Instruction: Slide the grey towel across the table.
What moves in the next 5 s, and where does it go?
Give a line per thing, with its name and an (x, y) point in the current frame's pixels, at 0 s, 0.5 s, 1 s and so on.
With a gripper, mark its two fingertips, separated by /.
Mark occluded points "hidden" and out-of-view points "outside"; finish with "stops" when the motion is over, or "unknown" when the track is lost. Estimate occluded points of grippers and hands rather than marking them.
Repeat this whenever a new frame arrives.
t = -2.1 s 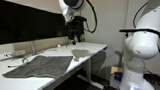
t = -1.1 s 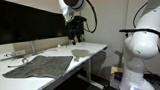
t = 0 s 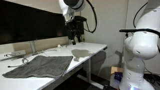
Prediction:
grey towel: (44, 66) (44, 66) (44, 66) (44, 66) (44, 66) (44, 66) (44, 66) (44, 66) (45, 66) (46, 65) (47, 63)
gripper: (80, 42)/(75, 45) (77, 42)/(72, 45) (67, 41)/(61, 45) (55, 45)/(50, 49) (44, 53)/(38, 58) (41, 57)/(34, 63) (44, 60)/(37, 66) (47, 63)/(41, 69) (49, 64)/(46, 69) (50, 65)/(49, 67) (51, 60)/(51, 61)

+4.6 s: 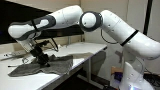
grey towel: (46, 65) (47, 62) (55, 58) (64, 54) (75, 48) (81, 45) (79, 46) (78, 48) (76, 50) (74, 53) (75, 54)
gripper: (50, 65)/(50, 66) (52, 59)/(52, 60) (59, 57)/(58, 57) (68, 50)/(68, 50) (76, 42)/(76, 42) (83, 40)/(83, 40) (83, 41)/(83, 41) (79, 45)/(79, 45) (77, 48)/(77, 48) (76, 49)/(76, 49) (78, 49)/(78, 49)

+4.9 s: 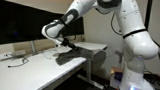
grey towel: (74, 55) (78, 53) (82, 48) (85, 45) (86, 45) (87, 45) (88, 44) (89, 44) (86, 45) (84, 47) (84, 47)
gripper: (78, 49)/(78, 49) (81, 47)/(82, 47) (85, 43)/(85, 43) (87, 41)/(87, 41) (88, 40)/(88, 40) (88, 40)/(88, 40) (90, 40)/(89, 40) (90, 39)/(90, 39) (86, 39)/(86, 39) (84, 27)/(83, 28) (83, 26)/(83, 26)

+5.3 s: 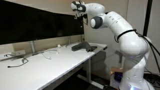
grey towel: (84, 47) (84, 47) (84, 47) (84, 47) (85, 47) (86, 47) (85, 47) (81, 49) (77, 50) (77, 50) (84, 49)
gripper: (83, 30)/(82, 29) (80, 34)/(79, 34) (80, 37)/(78, 37) (83, 40)/(80, 41) (87, 43)/(86, 44) (87, 44)/(87, 44) (86, 44)/(86, 44) (79, 45)/(79, 45) (75, 45)/(75, 45) (75, 45)/(75, 45) (83, 45)/(83, 45)

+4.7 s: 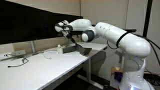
grey towel: (78, 50) (87, 48) (94, 47) (94, 47) (90, 47) (84, 48) (76, 51) (68, 54) (62, 57) (66, 55) (75, 51)
gripper: (77, 45)/(77, 45) (87, 44)/(87, 44) (94, 42)/(94, 42) (94, 42)/(94, 42) (92, 42)/(92, 42) (80, 44)/(80, 45) (72, 47)/(72, 47) (65, 49)/(65, 49) (58, 50)/(58, 50) (63, 48)/(63, 48) (76, 45)/(76, 45)

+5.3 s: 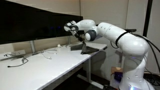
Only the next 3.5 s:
grey towel: (84, 49) (86, 48) (87, 47) (83, 47) (77, 49) stops
gripper: (84, 43)/(84, 43) (95, 42)/(95, 42) (93, 41)/(93, 41) (81, 40)/(81, 40) (74, 39)/(74, 39) (74, 33)/(73, 34) (75, 28)/(73, 28) (75, 28)/(73, 28)

